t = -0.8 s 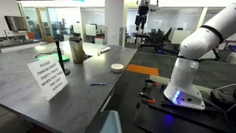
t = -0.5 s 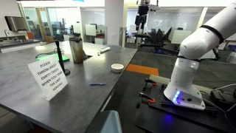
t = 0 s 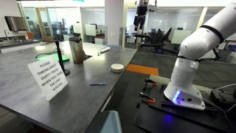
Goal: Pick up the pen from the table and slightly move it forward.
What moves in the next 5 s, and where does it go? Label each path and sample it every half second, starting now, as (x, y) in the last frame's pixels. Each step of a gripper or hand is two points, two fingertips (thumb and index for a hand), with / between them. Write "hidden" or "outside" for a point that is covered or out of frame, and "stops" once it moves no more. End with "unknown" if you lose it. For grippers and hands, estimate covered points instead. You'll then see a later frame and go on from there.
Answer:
blue pen: (98, 84) (98, 84) (98, 84) (98, 84) (98, 84) (98, 84) (98, 84) (98, 84) (98, 84) (97, 83) (96, 79)
gripper: (140, 29)/(136, 31) (126, 40)/(123, 42) (117, 57)/(117, 62) (112, 67)/(113, 72) (107, 73)/(108, 78) (105, 75)/(105, 80) (104, 75)/(105, 81) (103, 78)/(104, 84) (104, 82)/(105, 86) (103, 84)/(103, 85) (101, 80)/(101, 81)

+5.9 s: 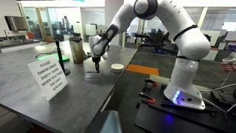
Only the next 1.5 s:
human hand: (228, 60)/(221, 64) (229, 59)/(223, 62) (234, 55)/(229, 57) outside
gripper: (98, 72)/(98, 73) (97, 73)/(98, 74) (97, 71)/(99, 73) (100, 62)/(103, 66)

